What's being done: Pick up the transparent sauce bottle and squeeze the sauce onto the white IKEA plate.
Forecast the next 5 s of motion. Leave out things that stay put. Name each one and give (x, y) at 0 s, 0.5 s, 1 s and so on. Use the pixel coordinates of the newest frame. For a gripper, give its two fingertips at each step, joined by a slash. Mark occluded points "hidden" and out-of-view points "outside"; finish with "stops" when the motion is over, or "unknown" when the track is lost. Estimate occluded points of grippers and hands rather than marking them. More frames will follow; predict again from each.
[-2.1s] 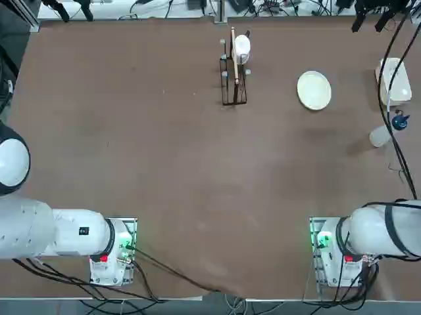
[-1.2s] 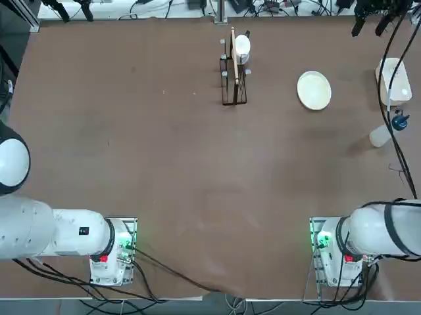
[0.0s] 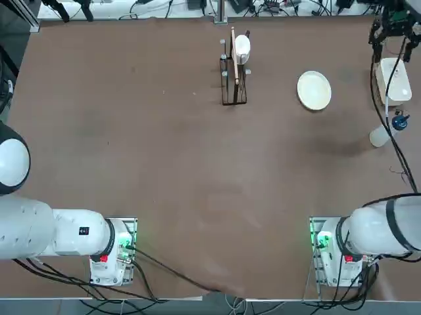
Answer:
right gripper: (377, 62)/(406, 61) (380, 82)/(400, 75) (382, 103)/(394, 90) (385, 119)/(392, 103) (389, 131)/(395, 114) (392, 139)/(397, 122) (395, 140)/(400, 122) (399, 142)/(400, 124) (401, 140)/(398, 125) (396, 114)/(393, 101) (389, 81)/(388, 68)

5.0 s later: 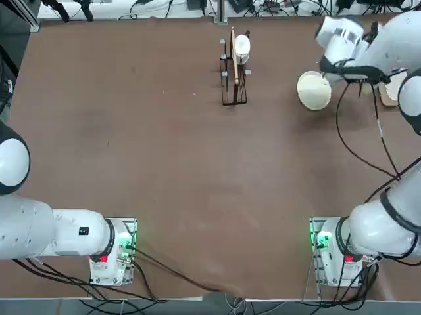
transparent sauce bottle with blue cap: hidden (344, 66) (309, 68) (288, 73) (283, 76) (288, 79) (293, 82) (294, 80) (296, 78) (302, 77) (308, 79)
right gripper: (389, 81)/(388, 68) (344, 69)/(352, 65) (306, 67)/(318, 75) (285, 71)/(294, 83) (279, 73)/(286, 88) (284, 75)/(290, 90) (289, 77)/(295, 93) (291, 75)/(294, 92) (293, 73)/(296, 91) (299, 71)/(303, 90) (308, 71)/(310, 92)

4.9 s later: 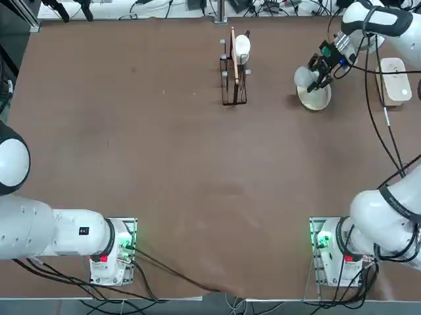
transparent sauce bottle with blue cap: (307, 79) (311, 79) (312, 81) (310, 83) (307, 85) (304, 84) (301, 81) (301, 75) (305, 71) (307, 73) (308, 70)
right gripper: (306, 71)/(309, 91) (310, 71)/(314, 92) (310, 72)/(313, 93) (307, 75)/(310, 96) (304, 77)/(306, 98) (301, 77)/(302, 98) (299, 73)/(299, 93) (298, 67)/(298, 87) (303, 64)/(303, 84) (306, 66)/(308, 86) (308, 64)/(311, 82)

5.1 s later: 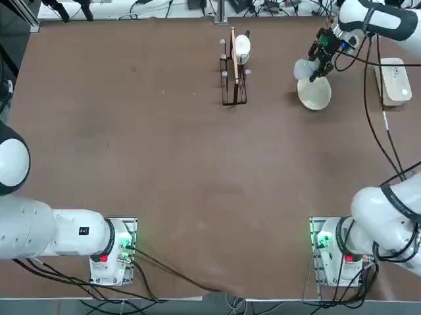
transparent sauce bottle with blue cap: (309, 69) (307, 71) (307, 73) (307, 73) (316, 69) (334, 67) (350, 66) (363, 80) (376, 100) (384, 116) (386, 124)
right gripper: (308, 64)/(311, 81) (305, 66)/(310, 83) (306, 68)/(312, 84) (306, 69)/(315, 82) (314, 67)/(326, 77) (334, 64)/(347, 69) (356, 65)/(366, 62) (375, 83)/(376, 71) (386, 106)/(385, 92) (395, 121)/(392, 108) (396, 128)/(393, 115)

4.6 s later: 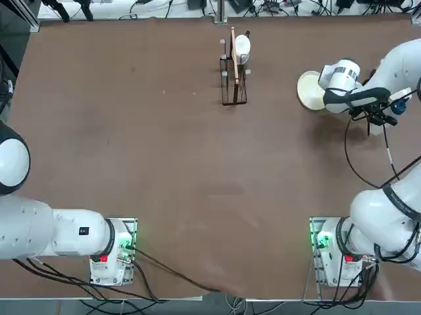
transparent sauce bottle with blue cap: (385, 118) (386, 125) (387, 125) (386, 126) stops
right gripper: (396, 123)/(393, 110) (397, 130)/(393, 117) (397, 130)/(394, 116) (397, 131)/(395, 114) (396, 133)/(395, 112) (394, 134)/(394, 112) (391, 135)/(392, 114) (388, 136)/(389, 115) (383, 130)/(385, 110) (374, 116)/(379, 98) (364, 97)/(373, 89)

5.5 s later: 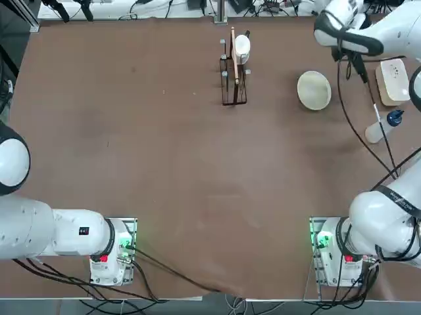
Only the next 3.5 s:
right gripper: (353, 77)/(366, 82) (357, 60)/(372, 66) (356, 55)/(374, 58) (359, 50)/(381, 53) (358, 38)/(381, 43) (352, 24)/(375, 30) (350, 24)/(373, 25) (349, 25)/(372, 22)

